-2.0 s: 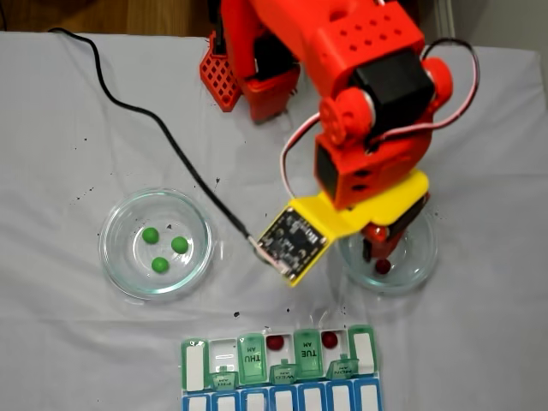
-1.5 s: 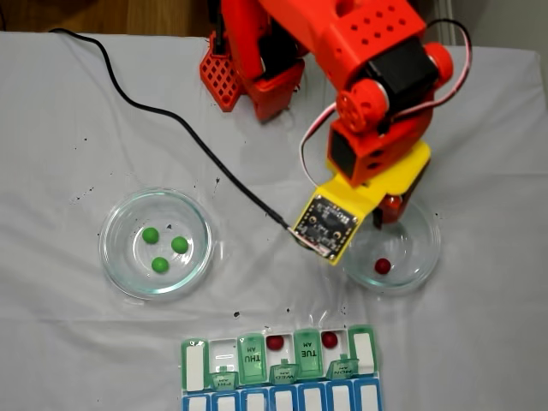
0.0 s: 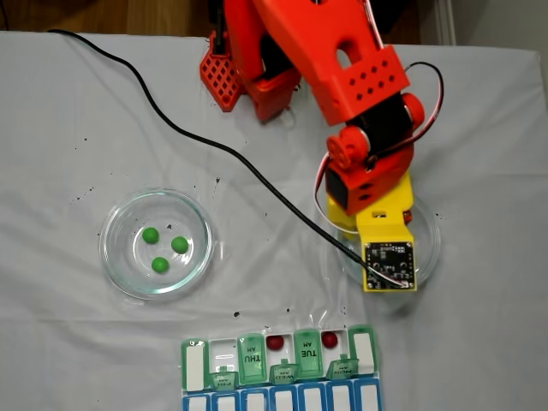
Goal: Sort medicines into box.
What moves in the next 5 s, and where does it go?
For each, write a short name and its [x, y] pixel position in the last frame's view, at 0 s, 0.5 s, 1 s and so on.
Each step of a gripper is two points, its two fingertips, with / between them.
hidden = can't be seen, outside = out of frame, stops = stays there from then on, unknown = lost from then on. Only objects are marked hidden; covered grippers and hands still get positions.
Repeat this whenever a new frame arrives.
gripper: [359, 240]/[380, 239] [361, 245]/[381, 244] [369, 253]/[390, 251] [370, 259]/[392, 256] [375, 268]/[396, 265] [380, 266]/[389, 265] [394, 243]/[405, 244] [316, 309]/[324, 317] [261, 299]/[267, 307] [243, 316]/[249, 325] [214, 326]/[219, 335]

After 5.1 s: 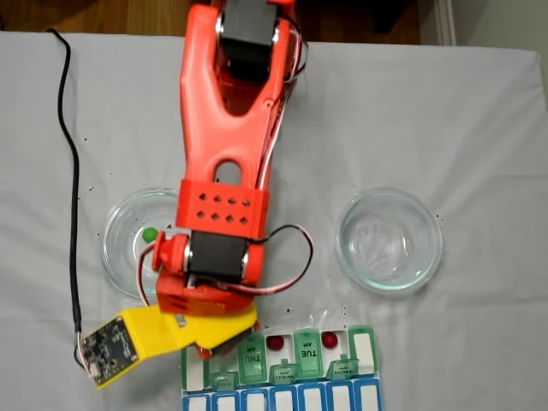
gripper: [211, 334]/[216, 343] [221, 350]/[226, 359] [223, 349]/[233, 369] [222, 317]/[241, 344] [199, 237]/[199, 238] [177, 195]/[177, 195] [169, 195]/[169, 195] [169, 213]/[169, 213] [166, 221]/[172, 239] [171, 224]/[181, 245] [175, 232]/[185, 254]

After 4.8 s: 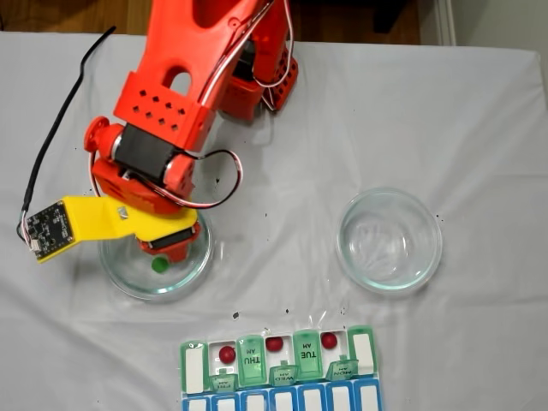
green pill: hidden hidden hidden hidden hidden hidden hidden hidden [265, 293] [285, 290] [300, 289]
gripper: [169, 232]/[178, 254] [181, 230]/[190, 250] [179, 236]/[188, 255] [178, 238]/[187, 255] [181, 233]/[186, 241] [175, 221]/[179, 230] [174, 269]/[178, 280] [218, 261]/[223, 271] [259, 289]/[265, 299] [286, 285]/[292, 293] [306, 285]/[312, 294]

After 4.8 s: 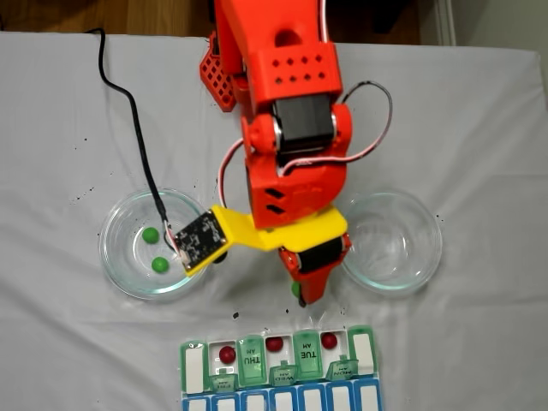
green pill: [300, 289] hidden hidden hidden [332, 332] hidden hidden hidden [328, 354] stops
gripper: [298, 287]/[304, 295] [312, 305]/[317, 314] [319, 323]/[325, 333] [324, 333]/[330, 342] [331, 329]/[337, 337] [326, 343]/[332, 352] [326, 342]/[331, 351] [321, 325]/[333, 342] [296, 343]/[304, 357] [255, 339]/[263, 357] [212, 306]/[217, 317]

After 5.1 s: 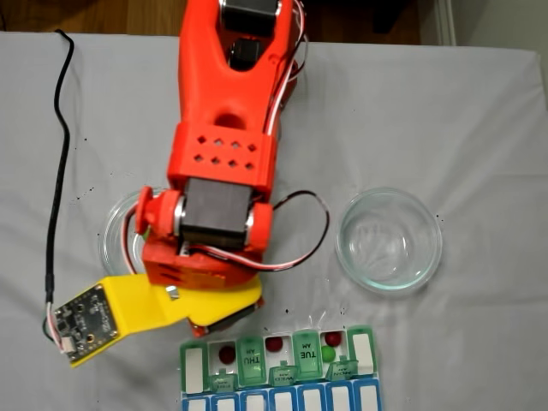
green pill: hidden hidden [160, 265] [160, 265] [160, 265] [160, 265] [160, 265] [159, 266] [153, 273] [146, 271] hidden
gripper: [206, 307]/[211, 316] [188, 260]/[188, 260] [165, 234]/[169, 239] [155, 221]/[173, 234] [149, 227]/[167, 238] [144, 233]/[166, 246] [158, 232]/[177, 244] [154, 238]/[173, 251] [147, 249]/[165, 261] [143, 257]/[158, 267] [146, 254]/[156, 261]

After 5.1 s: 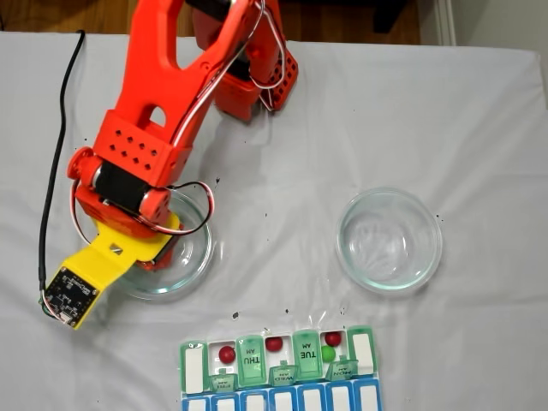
green pill: hidden [178, 220] hidden [170, 217] hidden hidden [217, 272] [247, 292] [261, 308] [269, 321] [276, 332]
gripper: [147, 252]/[165, 264] [170, 233]/[194, 254] [169, 222]/[191, 237] [165, 215]/[175, 221] [169, 216]/[177, 221] [154, 227]/[162, 233] [196, 269]/[202, 277] [249, 300]/[253, 308] [258, 308]/[263, 316] [261, 321]/[266, 330] [273, 335]/[277, 343]

